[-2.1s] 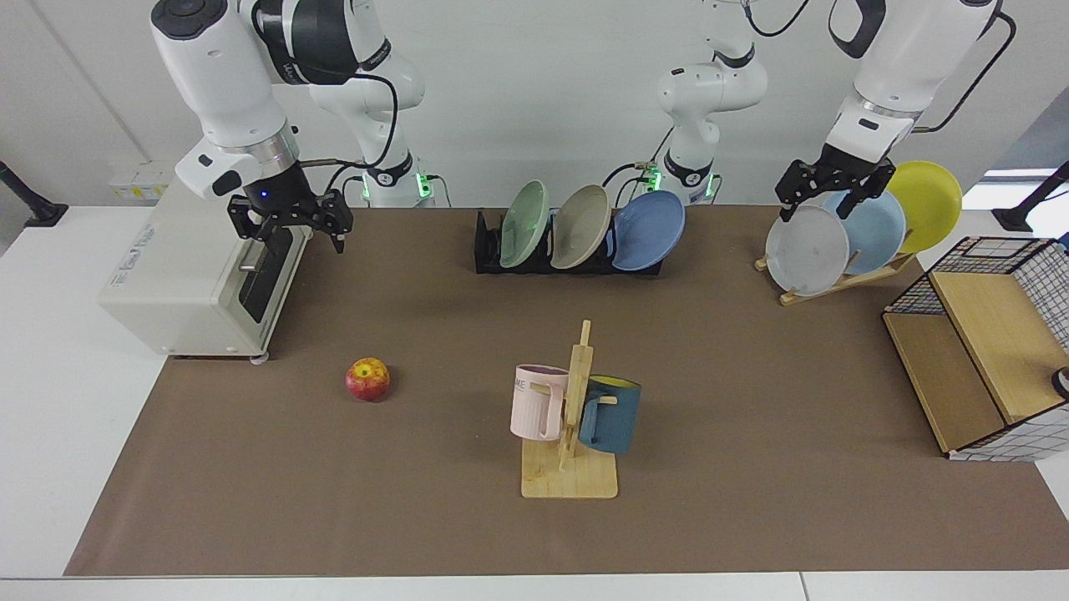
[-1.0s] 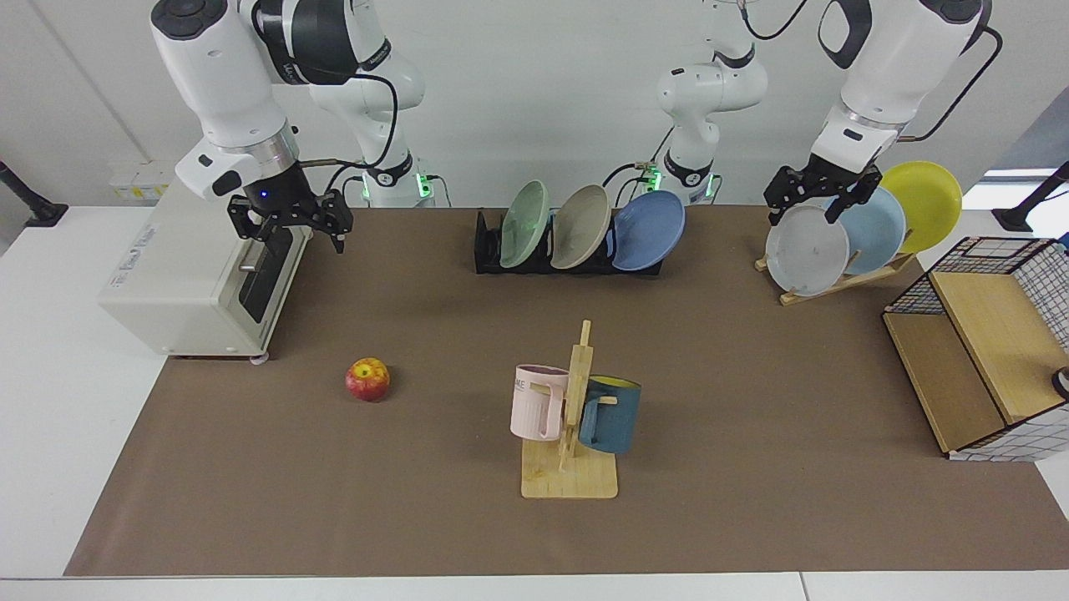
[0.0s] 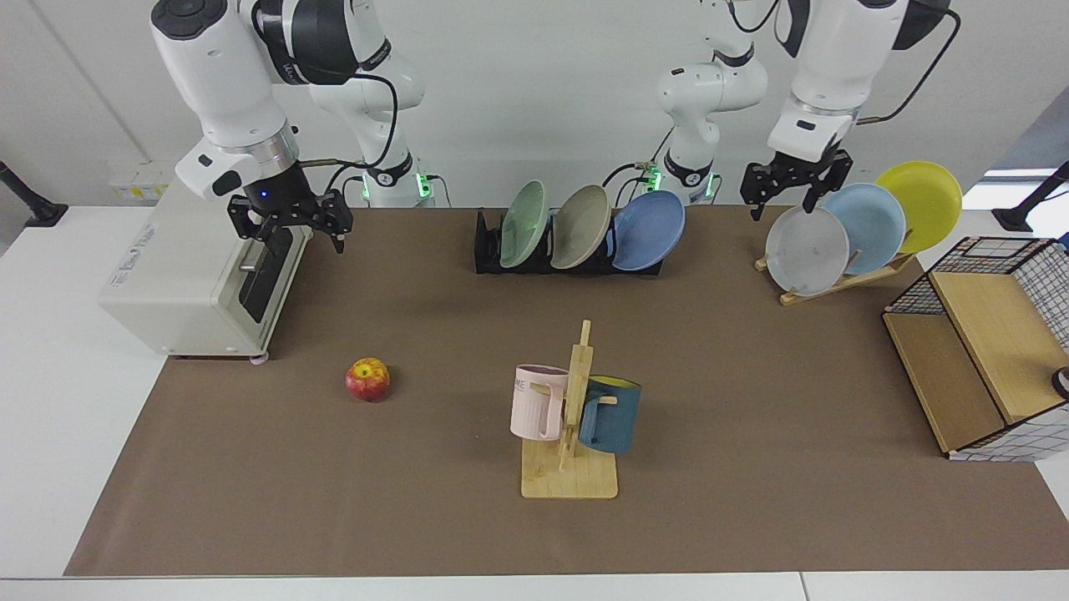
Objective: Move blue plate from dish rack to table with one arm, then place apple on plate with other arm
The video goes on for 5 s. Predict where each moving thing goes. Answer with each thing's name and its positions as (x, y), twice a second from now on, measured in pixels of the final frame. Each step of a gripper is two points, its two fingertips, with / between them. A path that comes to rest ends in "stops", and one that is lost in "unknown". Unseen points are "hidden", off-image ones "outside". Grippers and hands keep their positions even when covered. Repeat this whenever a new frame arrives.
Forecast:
blue plate: (646, 230) (646, 230) (646, 230) (646, 230) (647, 230) (649, 230) (689, 213) (715, 248) (636, 302) (590, 320) (559, 322)
red apple: (368, 379) (368, 379) (368, 379) (368, 379) (368, 379) (368, 379) (368, 379) (368, 379) (353, 361) (341, 336) (332, 311)
left gripper: (266, 247)/(341, 252) (266, 247)/(341, 252) (266, 249)/(341, 254) (289, 314)/(354, 312) (312, 365)/(372, 363) (333, 387)/(388, 384) (346, 389)/(392, 387) (347, 389)/(393, 387) (331, 371)/(379, 368) (317, 344)/(367, 342) (308, 319)/(360, 318)
right gripper: (755, 219)/(808, 214) (686, 212)/(738, 204) (666, 213)/(713, 199) (660, 234)/(703, 224) (665, 233)/(696, 223) (676, 215)/(686, 215) (726, 195)/(735, 195) (761, 233)/(768, 236) (680, 292)/(685, 297) (632, 312)/(637, 317) (598, 315)/(602, 320)

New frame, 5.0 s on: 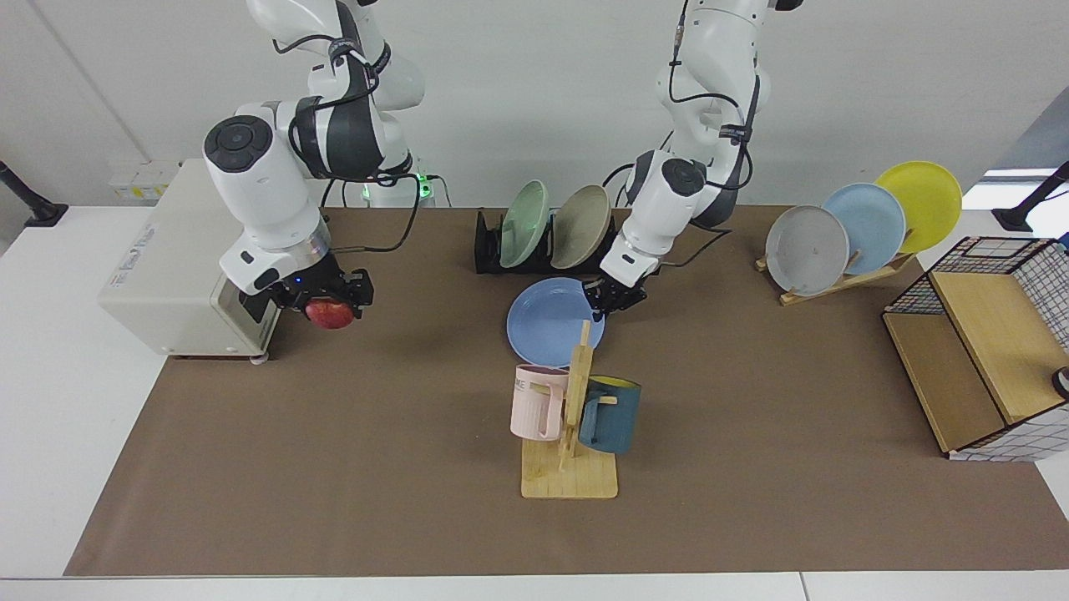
red apple: (331, 309) (332, 309) (335, 309) (373, 302) (473, 282) (528, 288) (548, 309) (550, 324) (550, 328) (544, 346) (548, 347)
left gripper: (307, 317)/(359, 316) (307, 317)/(361, 316) (311, 317)/(364, 315) (350, 310)/(401, 309) (452, 289)/(498, 291) (507, 293)/(549, 298) (528, 314)/(568, 319) (525, 320)/(573, 329) (500, 320)/(551, 327) (371, 318)/(432, 316) (282, 316)/(349, 314)
right gripper: (595, 316)/(600, 321) (593, 324)/(600, 329) (599, 321)/(622, 327) (666, 295)/(714, 290) (761, 253)/(815, 243) (787, 233)/(844, 227) stops

